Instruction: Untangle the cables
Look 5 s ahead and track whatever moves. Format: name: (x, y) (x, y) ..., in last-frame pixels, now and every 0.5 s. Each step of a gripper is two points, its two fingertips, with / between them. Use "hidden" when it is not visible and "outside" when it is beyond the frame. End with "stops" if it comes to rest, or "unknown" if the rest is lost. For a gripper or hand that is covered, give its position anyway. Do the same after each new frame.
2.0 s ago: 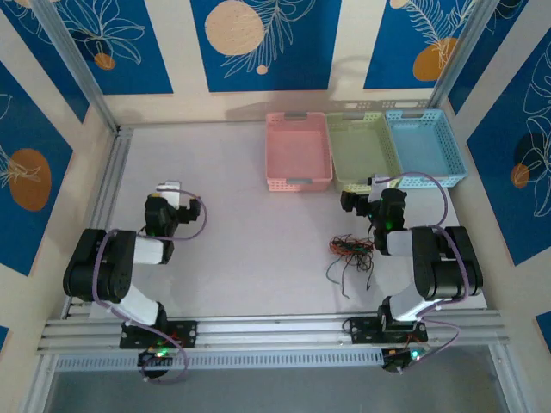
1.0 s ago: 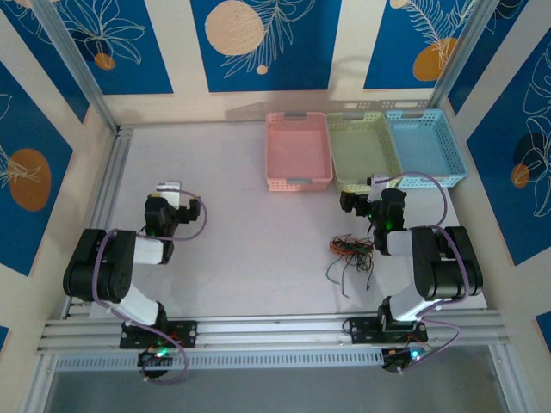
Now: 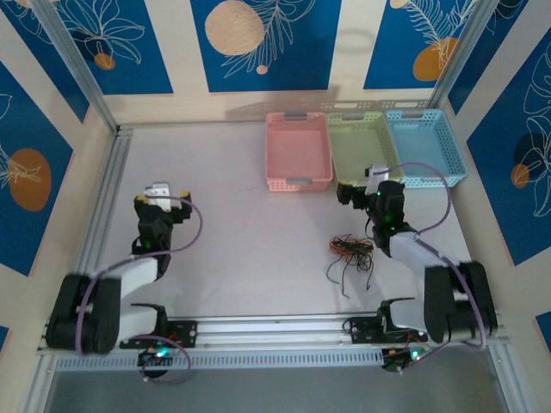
robot's left gripper: (150, 194)/(182, 192) (166, 189)/(193, 182) (168, 220)/(194, 219) stops
robot's right gripper: (345, 182)/(374, 181) (358, 179)/(385, 191) (379, 157)/(403, 170) (391, 150)/(410, 159) (383, 148)/(401, 157) (384, 150)/(401, 162) (387, 155)/(405, 165) (375, 156)/(390, 162) (385, 121)/(397, 133) (387, 131)/(398, 146) (382, 134)/(396, 146)

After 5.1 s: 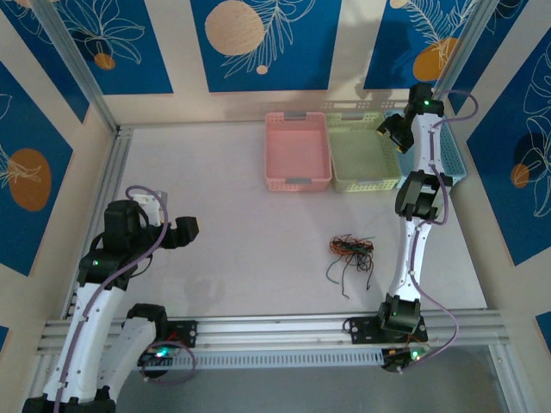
pink plastic basket: (298, 151) (290, 151) (262, 149) (229, 145) (217, 144) (211, 144) stops
green plastic basket: (362, 151) (355, 153) (326, 153) (291, 153) (280, 151) (274, 149) stops
blue plastic basket: (424, 149) (416, 152) (388, 155) (355, 158) (344, 155) (339, 150) stops
short black cable: (355, 251) (355, 251) (355, 251) (355, 251) (355, 251) (355, 251) (355, 251) (355, 251) (355, 250) (322, 246) (288, 243)
long black cable: (356, 256) (356, 256) (356, 256) (356, 256) (356, 256) (356, 256) (356, 256) (356, 256) (357, 254) (321, 250) (287, 248)
orange cable: (348, 247) (348, 247) (348, 247) (348, 247) (348, 247) (348, 247) (348, 247) (348, 247) (351, 246) (321, 242) (288, 239)
green cable: (347, 260) (347, 260) (347, 260) (347, 260) (347, 260) (347, 260) (347, 260) (347, 260) (349, 258) (313, 253) (279, 251)
robot's right gripper: (381, 134)/(395, 146) (373, 139)/(388, 150) (352, 148)/(367, 155) (310, 156)/(325, 160) (300, 158)/(308, 159) (293, 148)/(311, 148) (307, 139)/(328, 140) (333, 246)/(355, 248) (336, 249)/(353, 249) (318, 240)/(319, 240) (269, 239)/(270, 238)

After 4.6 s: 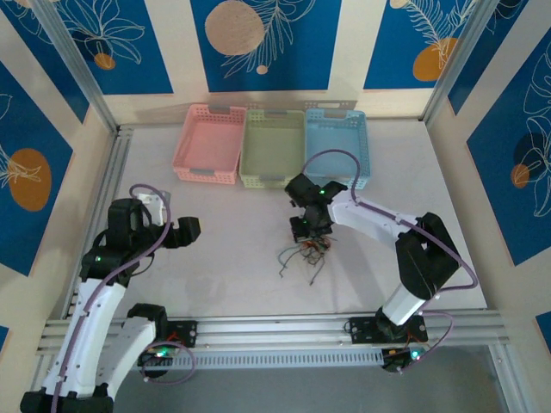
short black cable: (313, 245) (281, 242) (274, 241) (274, 241) (274, 241) (274, 240) (273, 240) (273, 235) (275, 226) (271, 238) (269, 240)
long black cable: (313, 250) (281, 247) (275, 247) (275, 246) (275, 246) (275, 245) (274, 245) (273, 242) (276, 234) (272, 244) (270, 246)
orange cable: (313, 241) (282, 239) (275, 238) (275, 237) (275, 237) (275, 237) (275, 237) (276, 234) (278, 230) (273, 237) (272, 238)
green cable: (304, 252) (273, 251) (267, 250) (267, 250) (267, 250) (267, 250) (267, 249) (267, 246) (275, 235) (272, 246) (271, 248)
robot's left gripper: (172, 224)/(198, 223) (174, 224)/(199, 223) (203, 222)/(223, 223) (251, 238)/(270, 239) (257, 221)/(271, 221) (251, 222)/(269, 222) (256, 225)/(266, 224) (264, 215)/(265, 215) (270, 210)/(271, 211) (267, 221)/(267, 222) (265, 224)/(266, 224)
robot's right gripper: (304, 238)/(304, 237) (266, 240)/(272, 238) (281, 219)/(298, 217) (302, 242)/(313, 242) (305, 238)/(314, 239) (305, 239)/(313, 239) (305, 239)/(314, 239) (305, 239)/(314, 239) (301, 227)/(305, 225) (286, 229)/(291, 225) (281, 234)/(287, 229)

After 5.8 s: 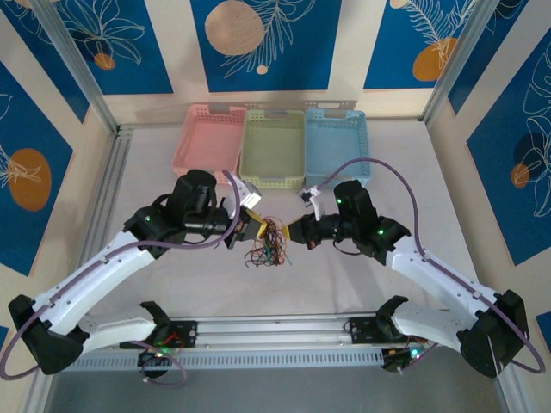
short black cable: (269, 241) (249, 219) (231, 208) (218, 215) (205, 222) (244, 184) (269, 148) (313, 145) (350, 150) (342, 157) (334, 163)
long black cable: (269, 247) (267, 223) (269, 213) (277, 224) (285, 234) stops
orange cable: (272, 238) (288, 217) (300, 209) (304, 220) (309, 231) stops
green cable: (270, 249) (271, 228) (274, 222) (280, 237) (286, 251) stops
robot's left gripper: (264, 224)/(265, 225) (245, 214)/(245, 214) (171, 201)/(172, 201) (136, 199)/(137, 199) (193, 202)/(194, 203) (242, 166)/(242, 167) (256, 124)/(257, 124) (303, 117)/(304, 117) (341, 131)/(341, 131) (330, 141)/(346, 143) (280, 144)/(299, 151)
robot's right gripper: (283, 230)/(283, 230) (312, 211)/(312, 211) (363, 216)/(363, 217) (370, 218)/(371, 218) (358, 216)/(358, 216) (354, 223)/(355, 223) stops

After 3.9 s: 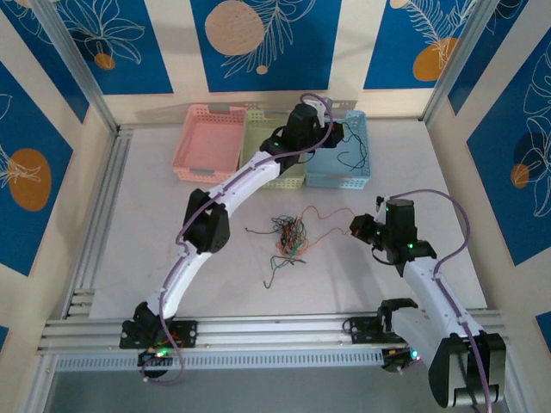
short black cable: (352, 149) (344, 155) (336, 162) stops
long black cable: (285, 234) (285, 234) (285, 234) (285, 234) (285, 234) (285, 234) (285, 234) (285, 235) (286, 235) (289, 237) (260, 226)
green cable: (286, 251) (286, 251) (286, 251) (286, 251) (286, 251) (286, 251) (286, 251) (286, 251) (288, 246) (292, 234) (260, 221)
robot's left gripper: (343, 129)/(343, 129) (331, 141)/(345, 142) (297, 135)/(315, 142) (276, 216)/(292, 226) (300, 208)/(314, 220) (304, 220)/(317, 233) (306, 223)/(316, 235) (301, 219)/(311, 233) (303, 228)/(305, 230) (283, 199)/(284, 200) (200, 173)/(201, 173)

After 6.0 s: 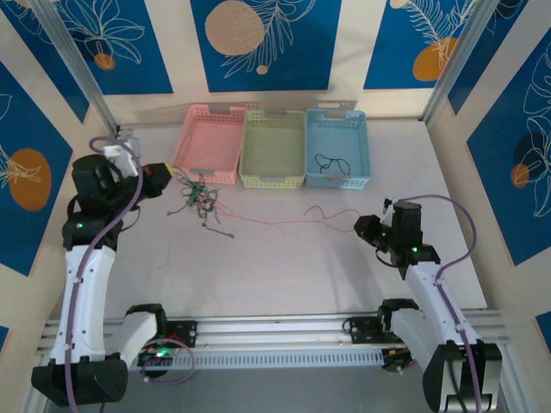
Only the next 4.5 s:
long black cable: (202, 204) (224, 232) (245, 261) (249, 267) (248, 267) (267, 256) (286, 245) (306, 235) (310, 228) (311, 229)
orange cable: (274, 215) (278, 238) (282, 260) (283, 265) (283, 265) (289, 255) (295, 244) (300, 234) (289, 238) (288, 239)
green cable: (195, 194) (218, 224) (241, 254) (244, 260) (243, 260) (230, 254) (218, 247) (206, 241) (197, 230) (241, 227)
robot's left gripper: (170, 167)/(171, 166) (231, 203)/(232, 203) (240, 231)/(241, 231) (234, 235)/(235, 235) (234, 236)/(235, 236) (234, 236)/(235, 236) (208, 225)/(209, 225) (168, 214)/(169, 214) (164, 203)/(165, 203) (206, 193)/(207, 194)
robot's right gripper: (357, 223)/(359, 224) (316, 222)/(329, 222) (281, 224)/(291, 225) (258, 238)/(270, 238) (252, 246)/(262, 246) (257, 244)/(258, 244) (300, 215)/(300, 215) (346, 223)/(347, 223) (356, 220)/(356, 220) (352, 221)/(352, 222)

